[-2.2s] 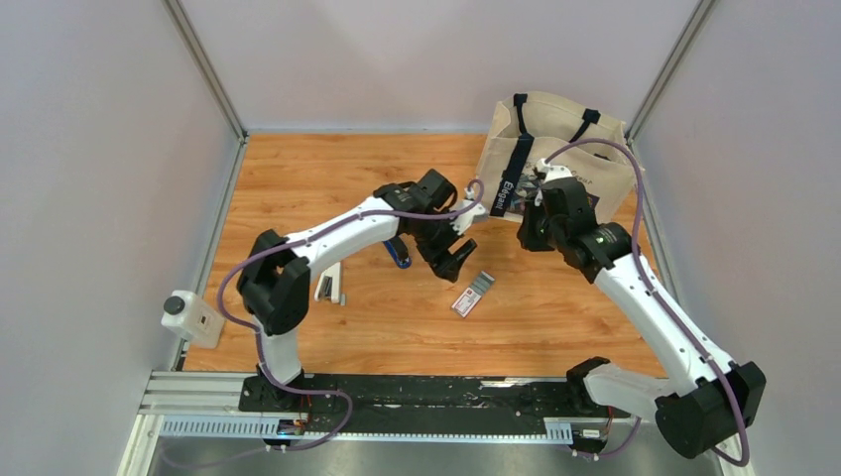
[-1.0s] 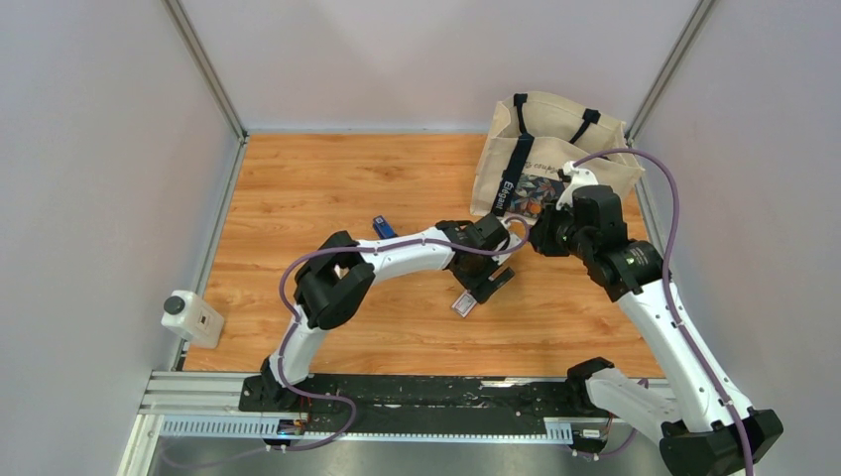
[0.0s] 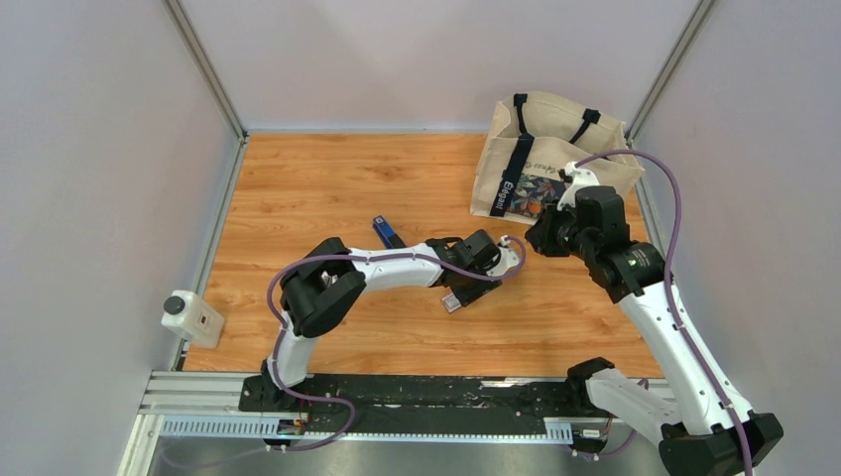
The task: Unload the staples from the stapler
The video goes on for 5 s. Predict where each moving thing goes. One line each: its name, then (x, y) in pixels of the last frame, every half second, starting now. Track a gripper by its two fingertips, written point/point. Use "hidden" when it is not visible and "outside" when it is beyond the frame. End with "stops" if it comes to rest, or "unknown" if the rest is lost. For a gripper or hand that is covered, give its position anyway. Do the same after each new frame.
small staple box with open tray: (465, 296) hidden hidden (457, 316) stops
robot's left gripper: (466, 289)/(473, 302) (458, 306)/(462, 321) (442, 313)/(446, 340) (420, 259)/(430, 287) (396, 257)/(408, 280) stops
robot's right gripper: (528, 234)/(532, 234) (524, 244)/(528, 244) (522, 247)/(525, 247) (484, 291)/(487, 290) (471, 316)/(474, 314) (465, 314)/(468, 312) stops

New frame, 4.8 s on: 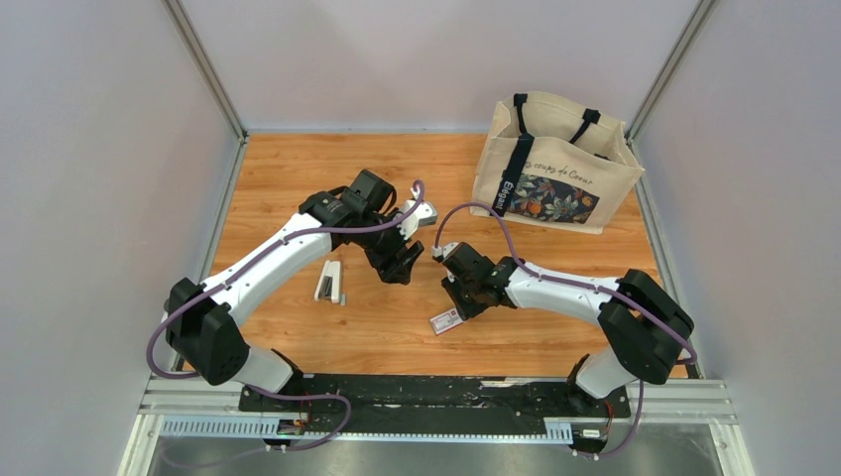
robot's left gripper: (398, 260)/(410, 282) (398, 260)/(410, 282) (398, 260)/(409, 282) (398, 260)/(409, 282) (398, 260)/(409, 282) (398, 260)/(409, 282) (370, 262)/(379, 286) (341, 269)/(347, 293) (341, 276)/(343, 302) (341, 285)/(342, 312) (342, 275)/(342, 303)
robot's right gripper: (460, 313)/(465, 310) (456, 308)/(464, 303) (453, 299)/(455, 298) (451, 298)/(453, 297) (455, 307)/(457, 306) (454, 305)/(457, 304) (459, 299)/(473, 291) stops

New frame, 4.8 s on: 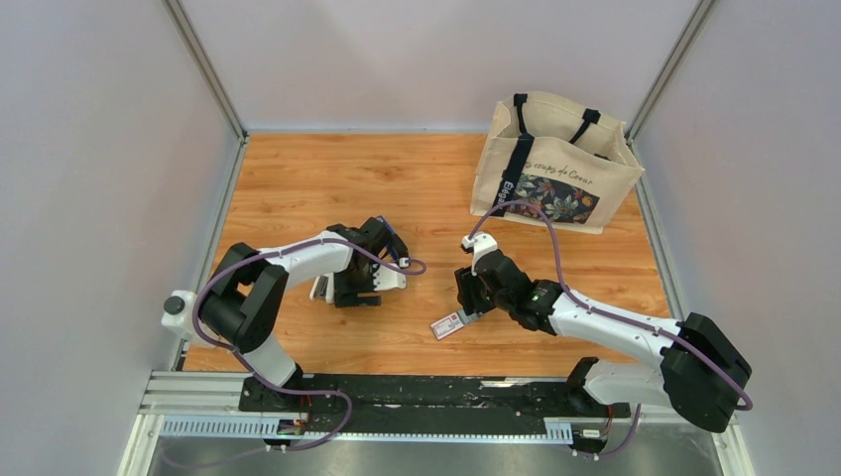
robot's left gripper: (341, 277)/(342, 305) (345, 270)/(346, 299) (352, 268)/(353, 296) (357, 258)/(359, 286) (358, 256)/(357, 287) (357, 279)/(348, 308) (362, 277)/(352, 305) (360, 277)/(351, 299) (356, 280)/(349, 295) (352, 287)/(351, 290) (384, 255)/(383, 258)
robot's right gripper: (459, 298)/(476, 290) (459, 298)/(475, 290) (459, 299)/(475, 291) (459, 299)/(475, 291) (458, 298)/(474, 290) (459, 298)/(474, 290) (460, 298)/(475, 291) (460, 298)/(476, 291) (461, 298)/(476, 291) (461, 297)/(476, 290) (460, 278)/(476, 271)

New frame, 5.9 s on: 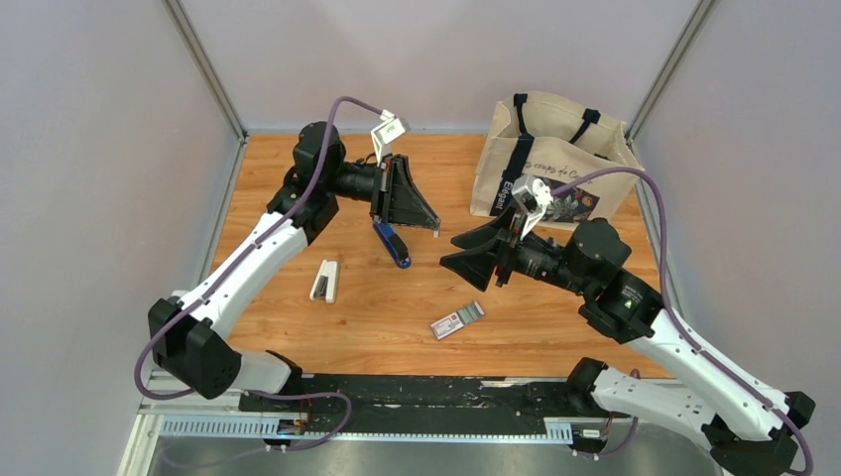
robot's left gripper: (439, 223)/(439, 224) (436, 225)/(435, 227) (435, 230)/(434, 231) (434, 230)/(434, 231) (434, 228)/(434, 230) (435, 229)/(434, 230) (435, 226)/(429, 241) (412, 216)/(418, 241) (394, 245)/(403, 269) (392, 249)/(401, 274) (392, 253)/(401, 277)
robot's right gripper: (441, 258)/(451, 240) (432, 249)/(442, 234) (428, 240)/(434, 230) (426, 243)/(432, 234) (427, 241)/(432, 234) (429, 239)/(430, 236) (437, 240)/(438, 237) (456, 287)/(459, 286) (473, 311)/(476, 309) (475, 318)/(478, 317) (470, 320)/(473, 319)

